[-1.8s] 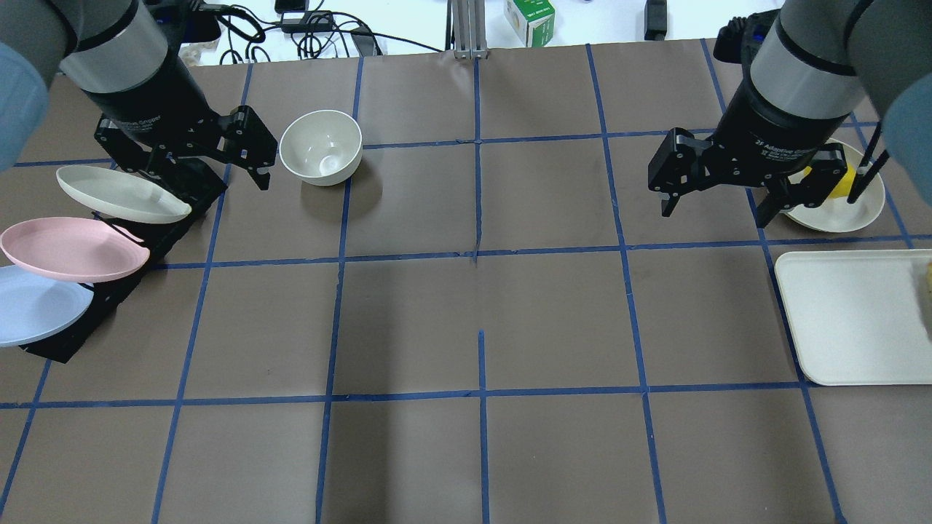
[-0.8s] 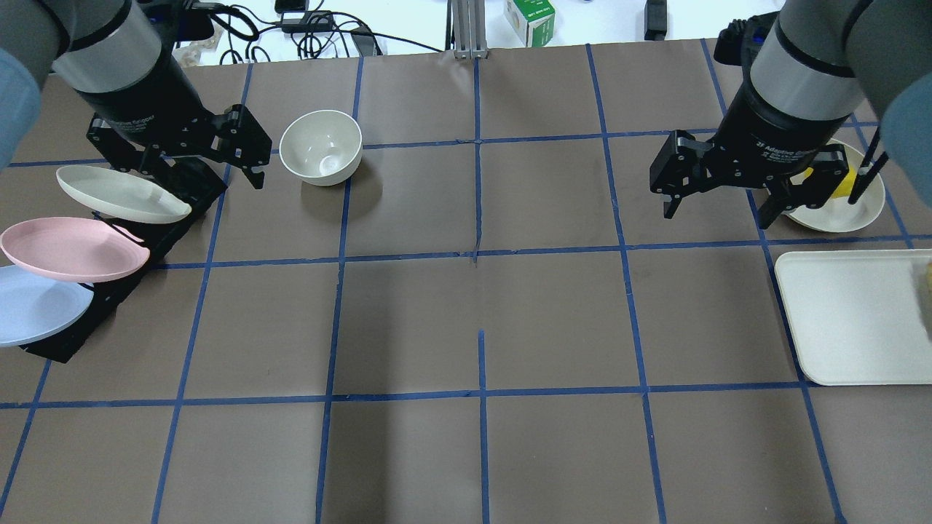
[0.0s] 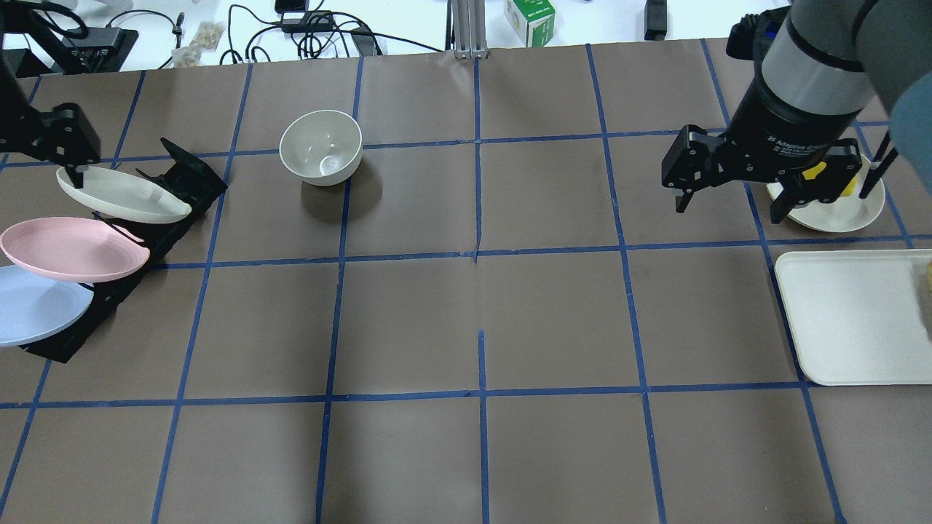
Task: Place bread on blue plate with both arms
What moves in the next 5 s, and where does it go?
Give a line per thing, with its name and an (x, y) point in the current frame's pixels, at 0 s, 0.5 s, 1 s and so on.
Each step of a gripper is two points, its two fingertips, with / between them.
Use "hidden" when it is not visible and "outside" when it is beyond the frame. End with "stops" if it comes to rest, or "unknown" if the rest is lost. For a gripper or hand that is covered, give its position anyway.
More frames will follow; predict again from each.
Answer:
robot's left gripper: outside/(70, 189) outside outside outside outside outside outside outside outside outside outside
robot's right gripper: (685, 206)/(773, 216) (761, 191)/(851, 205) (875, 186)/outside outside outside outside outside outside outside outside outside

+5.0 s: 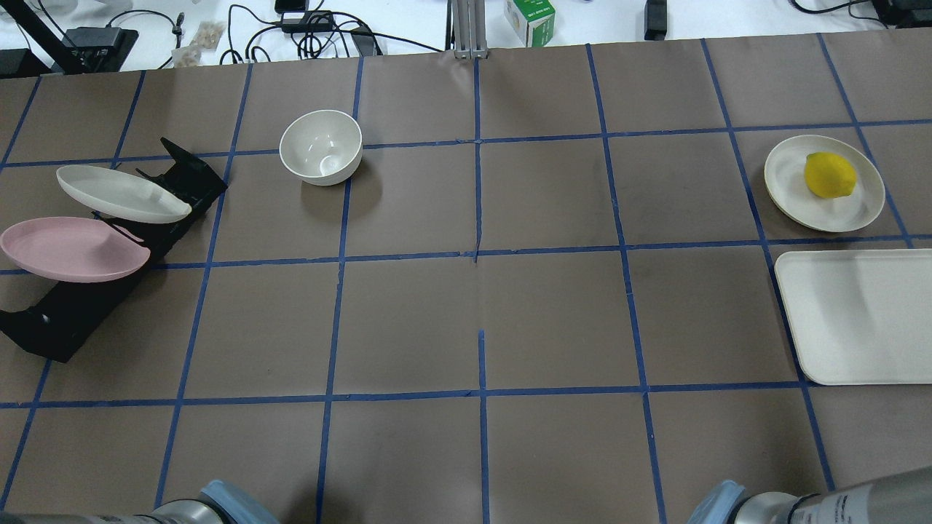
blue plate: hidden hidden (142, 202) (305, 194) (429, 206) (462, 223) (479, 238) (488, 246) stops
striped bread loaf: hidden hidden (805, 207) (746, 210) (719, 214) (709, 211) (696, 207) (648, 202) (565, 208) (507, 227) (486, 247)
robot's left gripper: outside outside (71, 222)/(71, 222) (260, 212)/(260, 212) (380, 223)/(380, 223) (428, 244)/(428, 244) (428, 250)/(438, 246) (393, 211)/(435, 186) (340, 163)/(393, 128) (276, 186)/(347, 161) (242, 192)/(317, 188)
robot's right gripper: outside (903, 216)/(911, 217) (796, 199)/(804, 199) (732, 206)/(740, 207) (713, 207)/(721, 208) (711, 210)/(719, 211) (702, 210)/(710, 211) (648, 192)/(655, 192) (558, 191)/(565, 192) (500, 215)/(506, 216) (485, 234)/(490, 236)

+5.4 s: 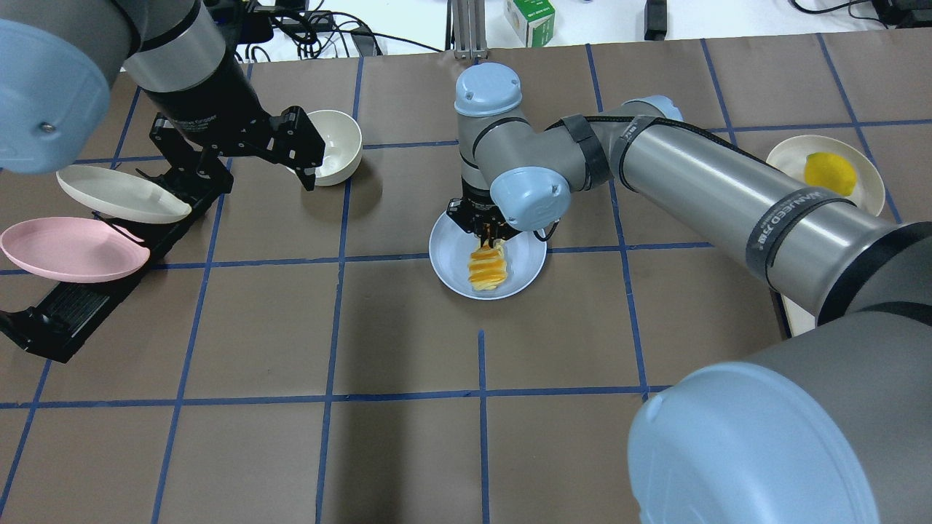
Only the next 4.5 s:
robot's left gripper: (237, 192)/(312, 189) (235, 188)/(309, 186) (235, 183)/(309, 180) (234, 179)/(309, 176) (234, 164)/(309, 160) stops
robot's right gripper: (488, 247)/(493, 248) (473, 244)/(509, 251) (469, 220)/(520, 231) (533, 158)/(592, 173) (651, 142)/(727, 152) (677, 154)/(761, 161) (656, 169)/(738, 174) (653, 177)/(734, 182) stops

